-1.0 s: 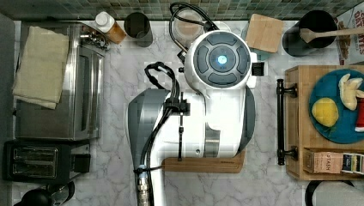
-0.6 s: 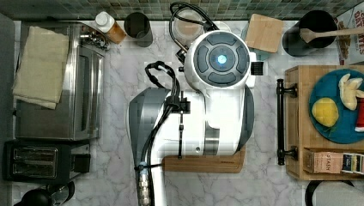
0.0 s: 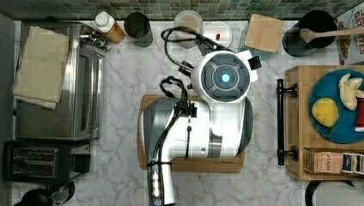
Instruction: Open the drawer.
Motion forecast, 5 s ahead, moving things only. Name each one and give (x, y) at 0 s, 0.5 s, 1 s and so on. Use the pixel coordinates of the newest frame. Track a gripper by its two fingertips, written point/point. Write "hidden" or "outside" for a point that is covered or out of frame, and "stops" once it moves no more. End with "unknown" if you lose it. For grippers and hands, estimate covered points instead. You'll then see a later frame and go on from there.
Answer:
wooden drawer with black handle: (322, 121) (322, 121) (322, 121) (322, 121) (322, 121) (322, 121) (322, 121) (322, 121) (322, 121) (319, 121) (305, 121)
gripper: (219, 87)/(192, 73) (241, 95)/(212, 91) (282, 90)/(253, 85) (303, 98)/(273, 92) (295, 106)/(268, 103) (292, 108)/(266, 108) (294, 112)/(267, 112) (296, 110)/(270, 108) (287, 118)/(262, 115) (286, 125)/(262, 122) (277, 124)/(254, 124)

